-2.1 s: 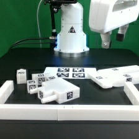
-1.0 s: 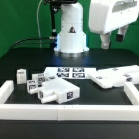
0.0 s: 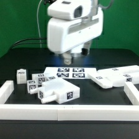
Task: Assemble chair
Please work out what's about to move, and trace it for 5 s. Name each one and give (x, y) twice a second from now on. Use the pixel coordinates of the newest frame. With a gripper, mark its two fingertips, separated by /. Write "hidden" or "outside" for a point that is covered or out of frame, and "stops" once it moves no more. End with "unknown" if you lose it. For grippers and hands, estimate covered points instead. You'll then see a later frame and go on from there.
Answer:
white chair seat: (58, 90) (58, 90) (58, 90) (58, 90) (58, 90) (58, 90) (58, 90) (59, 90) (60, 90) (62, 89) (65, 89)
gripper: (68, 62)/(81, 55) (60, 64)/(74, 56) (48, 65)/(65, 57) (48, 67)/(66, 59) (50, 65)/(73, 59) (35, 71)/(59, 69) (35, 74)/(55, 75) (38, 86)/(54, 91) (38, 96)/(55, 102) (40, 98)/(58, 104) (47, 100)/(58, 103)

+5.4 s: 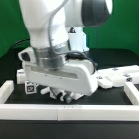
white chair seat: (67, 88) (70, 86) (72, 85) (71, 85) (71, 86) (71, 86) (71, 86) (71, 86) (71, 86) (71, 86) hidden
gripper: (57, 100)/(61, 101) (83, 96)/(88, 97) (82, 95)/(86, 94) (80, 95)/(85, 95) (83, 97)/(87, 97) (77, 98)/(92, 96) (76, 91)/(99, 89) (85, 79)/(109, 78) (76, 82)/(99, 80) (67, 88)/(91, 87) (68, 86)/(91, 88)

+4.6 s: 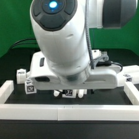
white chair seat: (71, 86) hidden hidden (71, 86) hidden hidden hidden (68, 63) (69, 65) (82, 72) (102, 82)
gripper: (66, 91)/(90, 90) (67, 88)/(90, 89) (69, 86)/(92, 87) (69, 89)/(92, 89) (66, 93)/(89, 93) (67, 94)/(89, 96) (75, 95)/(80, 95) (74, 86)/(79, 86) (79, 51)/(83, 51) (105, 58)/(110, 58) (113, 61)/(118, 61)

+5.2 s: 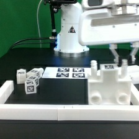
white chair seat: (110, 86) (117, 91) (118, 92) (117, 92) (117, 92) (117, 92) (117, 92) (117, 92) (118, 92) (118, 91) (107, 91)
gripper: (118, 62)/(123, 62) (129, 69)/(134, 68) (131, 72)/(137, 71) (120, 67)/outside (101, 70)/(131, 70) (96, 78)/(125, 78) (87, 92)/(116, 92) (87, 97)/(114, 97) (95, 97)/(105, 98) (96, 97)/(104, 97) (96, 80)/(103, 80)

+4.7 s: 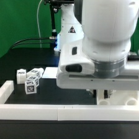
white chair seat: (118, 90) (100, 92) (93, 93) (91, 93) (91, 93) (93, 92) (97, 92) (101, 95) (105, 96) (111, 97) (116, 98)
gripper: (96, 94)/(104, 95) (93, 79)/(100, 78) (91, 83)/(96, 83) (81, 83)/(101, 84) (81, 82)/(103, 86) (73, 82)/(91, 86) (81, 89)/(99, 94) (87, 90)/(94, 92) (91, 95)/(92, 95) (92, 95)/(93, 96) (95, 95)/(96, 95)

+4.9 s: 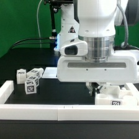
white chair seat: (115, 97) (117, 99) stops
gripper: (95, 95)/(96, 95) (96, 97)/(98, 97) (96, 100)/(98, 100) (77, 88)/(101, 87) (70, 83)/(94, 82) (58, 72)/(82, 71) (59, 73)/(83, 72) (45, 71)/(67, 70) (38, 69)/(59, 69) (33, 68)/(53, 69) (31, 69)/(47, 71)

